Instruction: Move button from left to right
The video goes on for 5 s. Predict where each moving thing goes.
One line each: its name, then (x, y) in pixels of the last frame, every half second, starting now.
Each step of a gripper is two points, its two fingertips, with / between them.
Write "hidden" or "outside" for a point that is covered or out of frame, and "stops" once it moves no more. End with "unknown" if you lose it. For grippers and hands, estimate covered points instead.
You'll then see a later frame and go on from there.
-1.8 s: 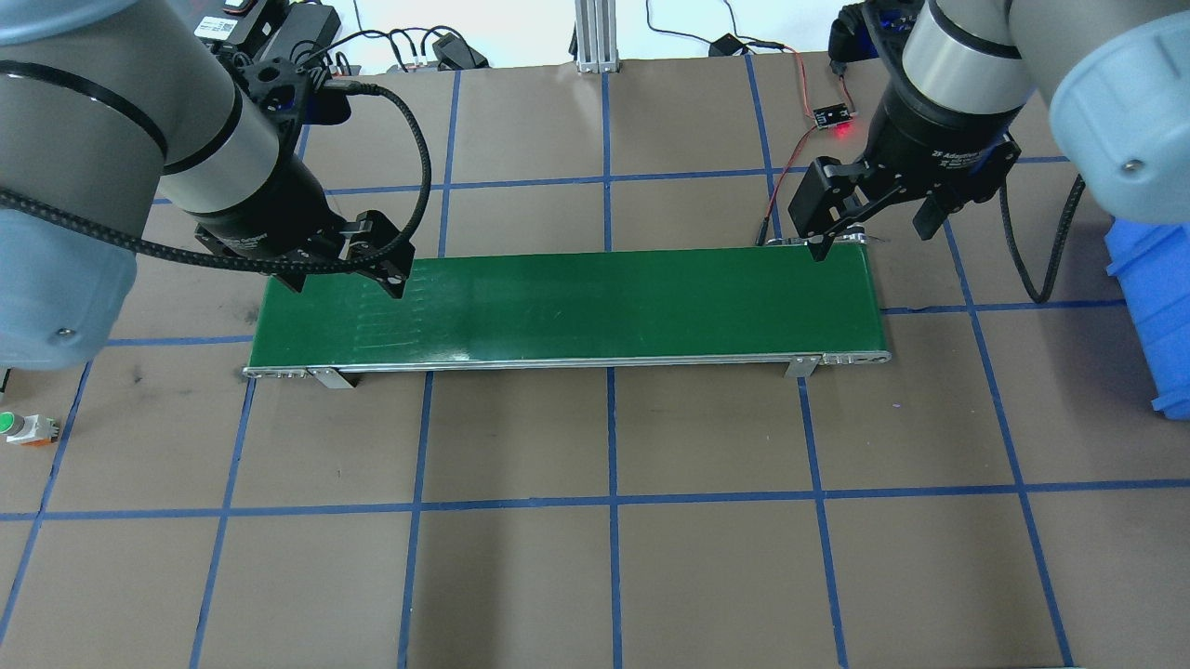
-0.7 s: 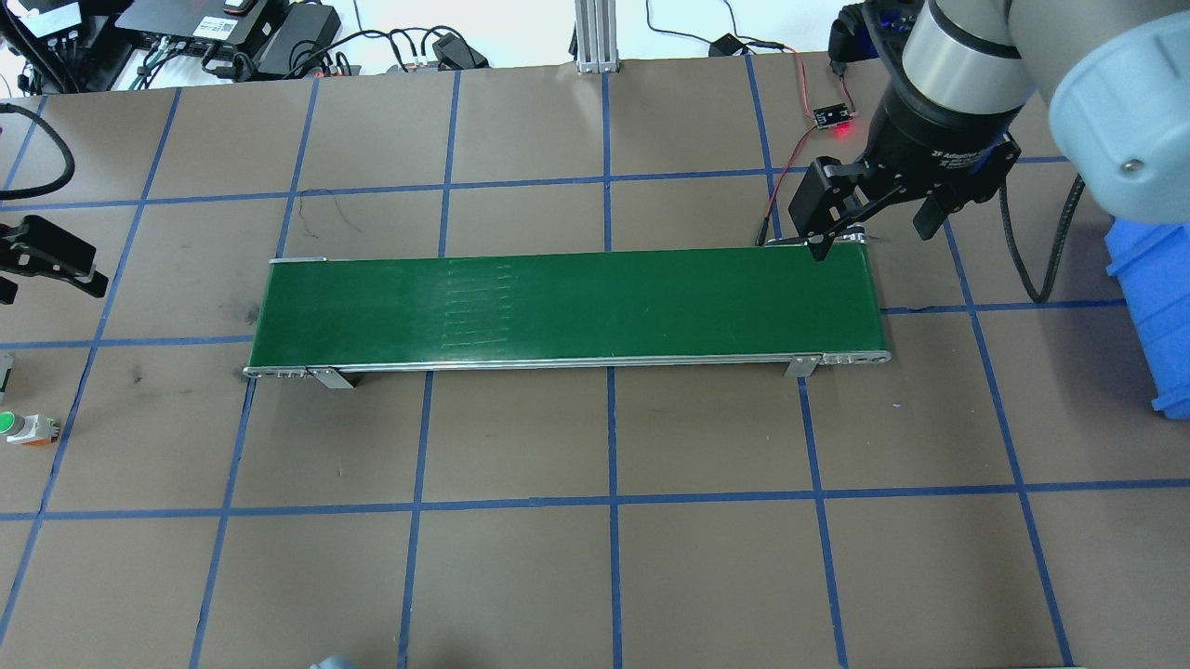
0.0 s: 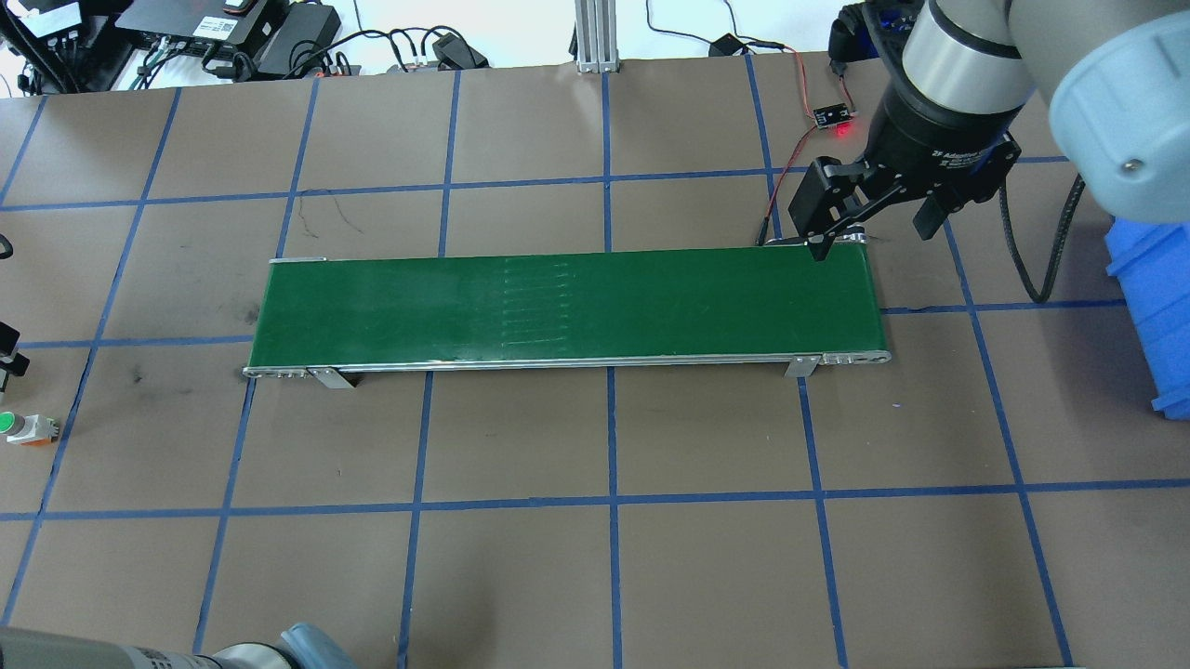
green-capped white push button: (28, 429) (28, 429) (28, 429) (28, 429) (27, 429) (18, 427) (6, 400) (77, 318) (200, 270) (253, 272) (272, 287)
left gripper: (22, 372)/(0, 387) (10, 393)/(0, 411) (29, 415)/(0, 436) (42, 424)/(0, 443) (49, 428)/(1, 442) (39, 430)/(1, 439) (19, 400)/(0, 408) (100, 322)/(68, 321) (226, 277)/(185, 273) (277, 278)/(237, 275) (293, 293)/(256, 289)

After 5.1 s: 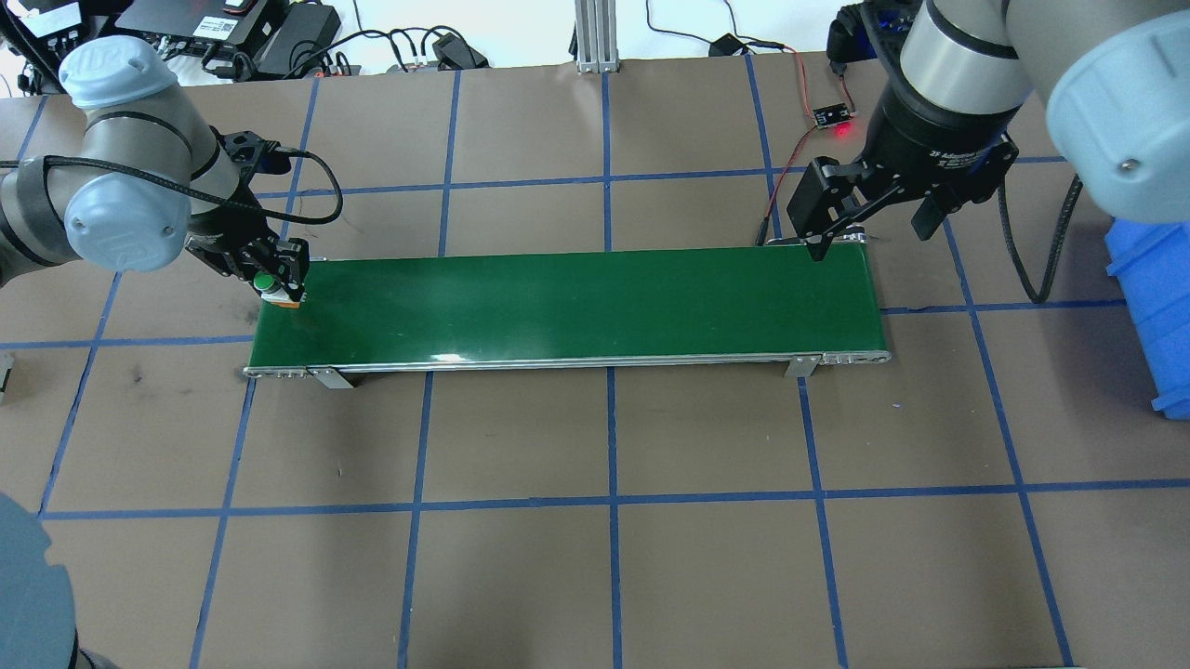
green-capped white push button: (277, 292) (284, 299) (322, 292) (360, 291) (414, 289) (458, 287) (501, 286) (544, 285) (589, 284) (634, 283) (670, 282)
left gripper: (297, 297)/(260, 294) (304, 303)/(260, 297) (330, 291)/(253, 282) (344, 287)/(257, 275) (347, 296)/(252, 282) stops
right gripper: (816, 258)/(922, 238) (816, 258)/(922, 238) (819, 260)/(925, 239) (818, 250)/(922, 229) (802, 228)/(898, 205) (766, 225)/(852, 210) (739, 233)/(822, 234) (725, 227)/(808, 245) (710, 225)/(791, 251) (678, 228)/(758, 256) (659, 236)/(735, 262)

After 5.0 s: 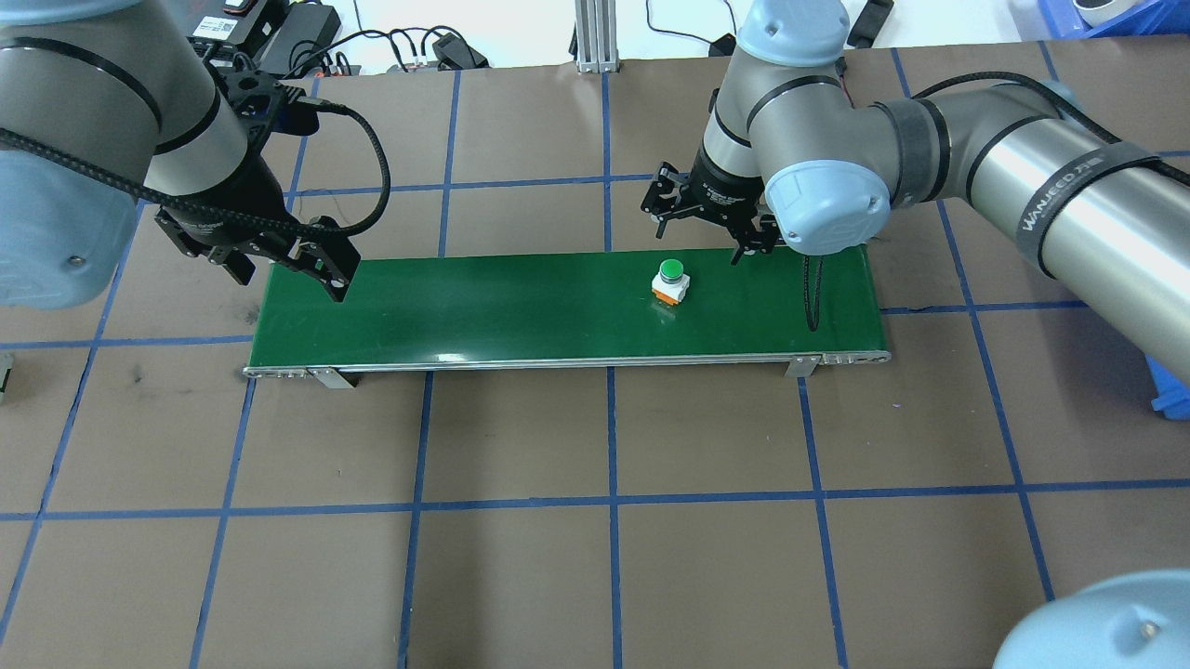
green-capped white push button: (671, 282) (715, 281) (770, 274) (808, 259) (972, 199) hidden hidden hidden hidden hidden hidden
right gripper: (658, 236)/(734, 262) (671, 272)/(747, 286) (748, 271)/(795, 279) (788, 252)/(830, 260) (945, 202)/(993, 194) (1126, 200)/(1167, 185) outside outside outside outside outside

